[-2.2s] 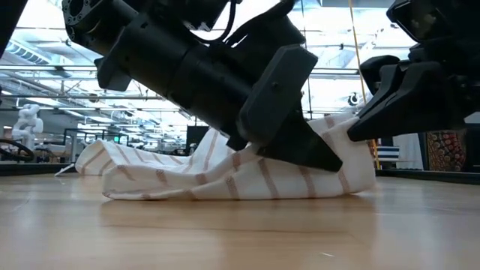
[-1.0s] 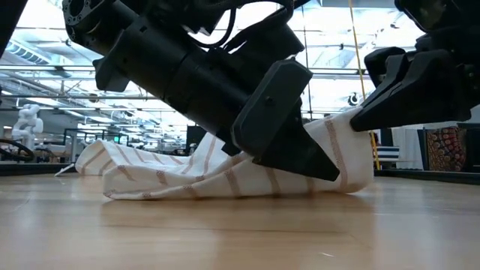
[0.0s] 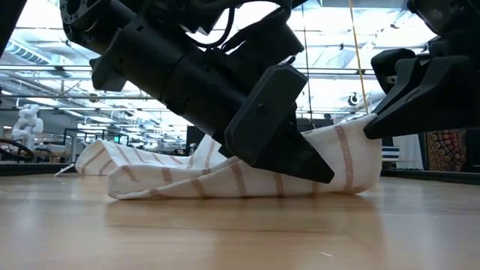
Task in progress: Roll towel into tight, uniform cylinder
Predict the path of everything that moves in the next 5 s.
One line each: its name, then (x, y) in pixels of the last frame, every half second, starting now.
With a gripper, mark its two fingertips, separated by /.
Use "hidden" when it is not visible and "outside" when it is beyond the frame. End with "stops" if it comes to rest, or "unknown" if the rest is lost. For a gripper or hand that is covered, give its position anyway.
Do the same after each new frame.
robot's left gripper: (326, 171)/(328, 172) (328, 169)/(328, 169) (333, 161)/(333, 161) (336, 157)/(336, 157) (335, 157)/(336, 157) (335, 157)/(336, 157) (330, 155)/(340, 156) (273, 123)/(277, 123) (107, 132)/(77, 150) (115, 148)/(84, 183) (132, 156)/(115, 184)
robot's right gripper: (364, 133)/(362, 132) (414, 142)/(396, 136) (386, 121)/(359, 115) (377, 127)/(359, 123) (368, 119)/(359, 117) (365, 122)/(363, 121) stops

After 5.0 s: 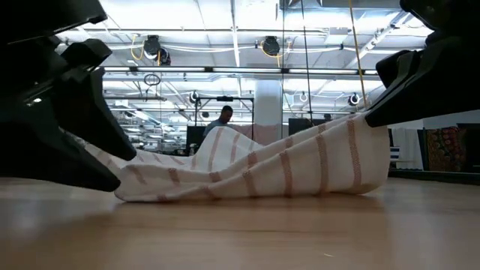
white towel with red stripes: (249, 164) (249, 164) (249, 164) (250, 164) (251, 166) (250, 170) (249, 170) (251, 170) (246, 111) (289, 113) (283, 119)
robot's left gripper: (132, 156)/(115, 184) (120, 144)/(88, 182) (147, 167)/(114, 201) (157, 185)/(135, 205) (149, 194)/(145, 198) (130, 184)/(104, 210) (134, 183)/(93, 222) (128, 215)/(125, 218) outside outside outside
robot's right gripper: (365, 121)/(365, 121) (366, 121)/(365, 121) (366, 122)/(365, 122) (365, 121)/(365, 121) (365, 121)/(365, 121) (374, 120)/(373, 120) (373, 120)/(373, 120) (373, 120)/(373, 120) outside outside outside

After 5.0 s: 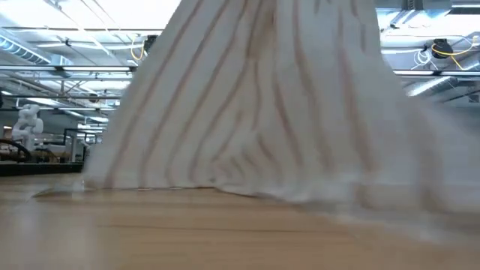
white towel with red stripes: (283, 119) (288, 99) (257, 92) (246, 90) (243, 88) (240, 85) (244, 88) (247, 90) (253, 83) (258, 88) (257, 89)

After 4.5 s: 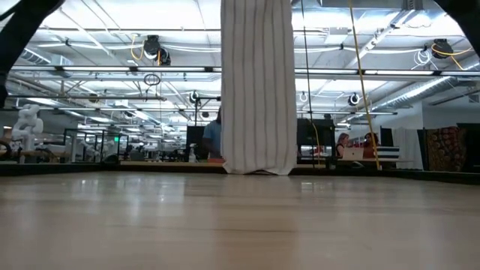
white towel with red stripes: (258, 88) (257, 89) (257, 91) (258, 93) (260, 96) (263, 99) (265, 102) (268, 106) (270, 111) (273, 130) (283, 125)
robot's left gripper: outside outside outside outside outside (204, 3)/(204, 3) (173, 21)/(173, 20) (172, 17)/(171, 15) (167, 22)/(167, 20) (159, 54)/(159, 52) (147, 38)/(146, 36)
robot's right gripper: outside outside outside outside outside (320, 39)/(320, 40) (337, 49)/(337, 50) (363, 56)/(363, 57) (365, 69)/(364, 70) (379, 95)/(379, 95) (415, 101)/(415, 101)

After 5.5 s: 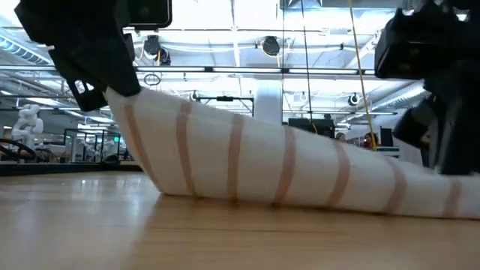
white towel with red stripes: (274, 167) (266, 191) (257, 195) (248, 200) (244, 202) stops
robot's left gripper: (128, 96)/(127, 93) (112, 100)/(105, 85) (37, 60)/outside (253, 83)/(266, 60) (215, 120)/(224, 111) (202, 137)/(211, 128) (207, 158)/(224, 143) (217, 155)/(230, 142) (218, 164)/(229, 155) (210, 160)/(220, 153) (218, 159)/(227, 152)
robot's right gripper: (459, 183)/(454, 185) outside outside (395, 89)/(395, 109) (343, 97)/(359, 113) (337, 100)/(353, 114) stops

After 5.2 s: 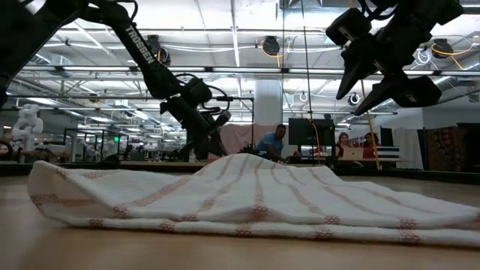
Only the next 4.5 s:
robot's left gripper: (224, 154)/(226, 152) (235, 133)/(235, 133) (228, 139)/(233, 136) (205, 148)/(215, 141) (194, 147)/(205, 139) (212, 138)/(222, 126) (210, 138)/(221, 128) (210, 138)/(221, 128) (206, 141)/(217, 132) (207, 141)/(218, 132)
robot's right gripper: (337, 99)/(353, 114) (338, 96)/(354, 111) (342, 96)/(358, 111) (341, 95)/(357, 111) (325, 104)/(342, 116) (308, 137)/(321, 146) (292, 159)/(304, 166) (281, 164)/(293, 170) (292, 164)/(304, 168) (288, 167)/(301, 173)

